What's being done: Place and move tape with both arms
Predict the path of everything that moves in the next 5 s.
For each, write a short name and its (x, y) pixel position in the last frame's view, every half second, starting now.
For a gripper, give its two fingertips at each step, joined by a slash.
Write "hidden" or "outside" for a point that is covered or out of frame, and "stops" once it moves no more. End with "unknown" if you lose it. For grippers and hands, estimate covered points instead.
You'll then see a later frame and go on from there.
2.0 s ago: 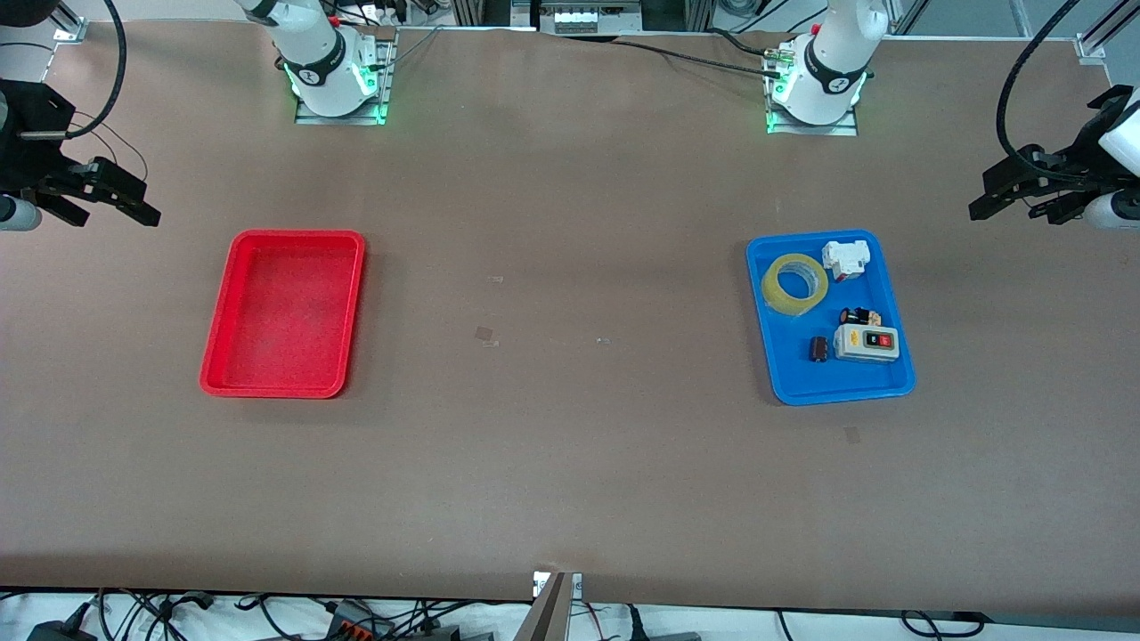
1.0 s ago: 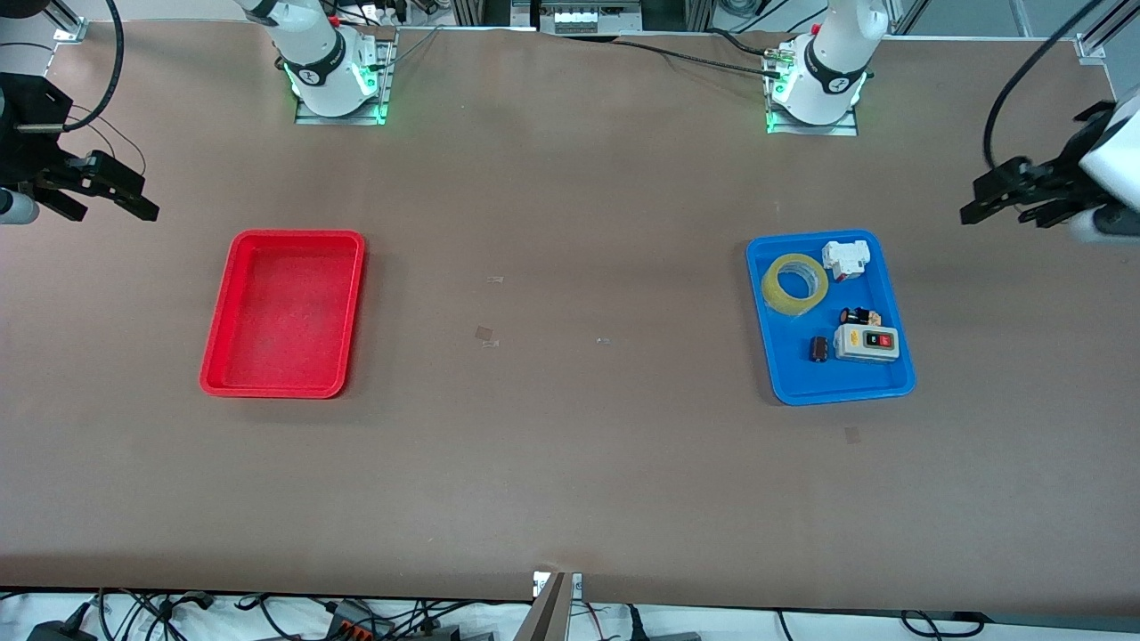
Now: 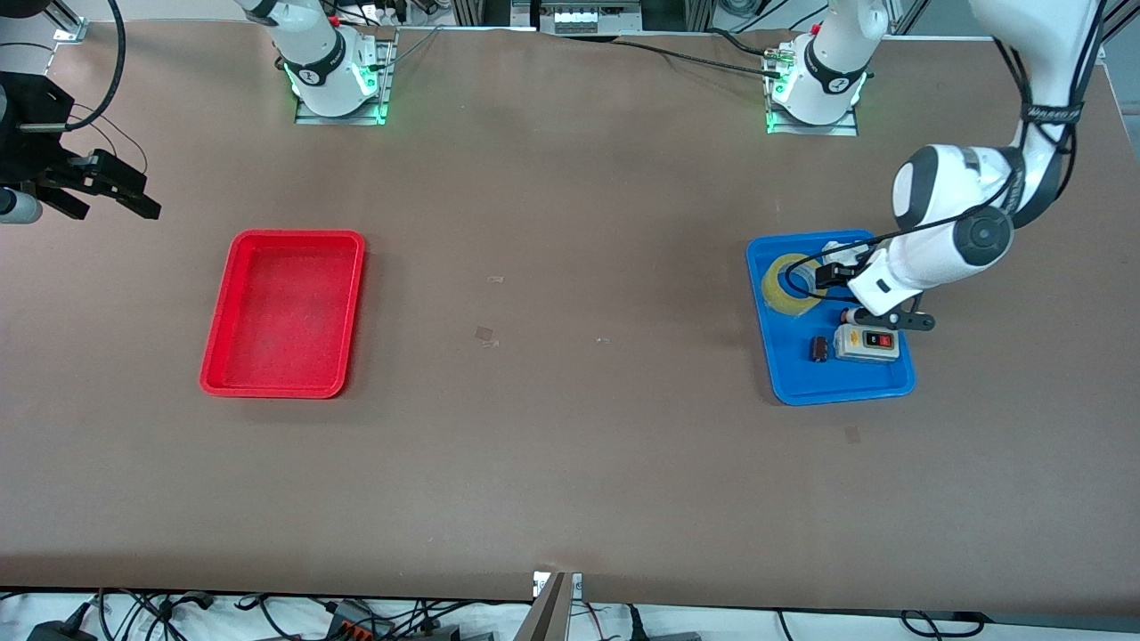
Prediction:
yellow tape roll: (794, 283) (794, 283) (797, 285) (794, 296) (691, 317) (617, 315) (542, 314) stops
robot's left gripper: (821, 284)/(868, 288) (802, 283)/(847, 286) (809, 283)/(825, 284) (830, 293)/(842, 292) (706, 308)/(717, 305) (568, 309)/(578, 304) (544, 308)/(563, 299) (584, 334)/(627, 308) (731, 354)/(780, 327) (861, 335)/(918, 318) (930, 279)/(997, 286)
robot's right gripper: (74, 206)/(145, 208) (76, 206)/(148, 208) (77, 206)/(148, 208) (76, 206)/(148, 208) (75, 206)/(147, 207) (76, 206)/(148, 207) (84, 198)/(154, 199) (101, 217)/(168, 218) (242, 269)/(301, 258) (407, 317)/(459, 311) (470, 325)/(518, 324)

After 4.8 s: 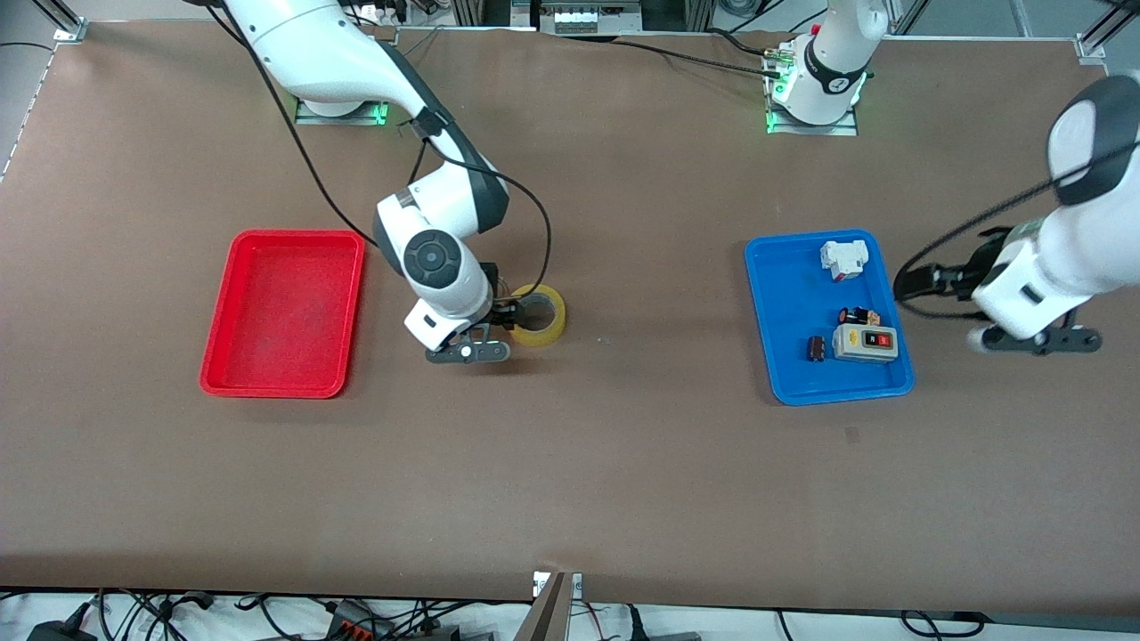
yellow tape roll: (534, 313) (534, 313) (512, 321) (490, 329) (366, 319) (292, 307) stops
robot's left gripper: (902, 294)/(966, 294) (958, 268)/(1031, 277) (952, 262)/(1024, 270) (962, 263)/(1035, 270) (961, 263)/(1033, 270) (957, 260)/(1029, 266) (968, 239)/(1042, 245) (978, 218)/(1054, 224) (978, 218)/(1054, 224) (977, 218)/(1054, 224) (969, 218)/(1045, 225)
robot's right gripper: (458, 327)/(506, 325) (478, 323)/(525, 322) (492, 321)/(521, 320) (486, 326)/(498, 326) (305, 321)/(317, 323) (250, 300)/(262, 301) (230, 300)/(263, 303) (112, 277)/(177, 282) (63, 270)/(135, 275) (65, 277)/(137, 281) (89, 257)/(158, 260)

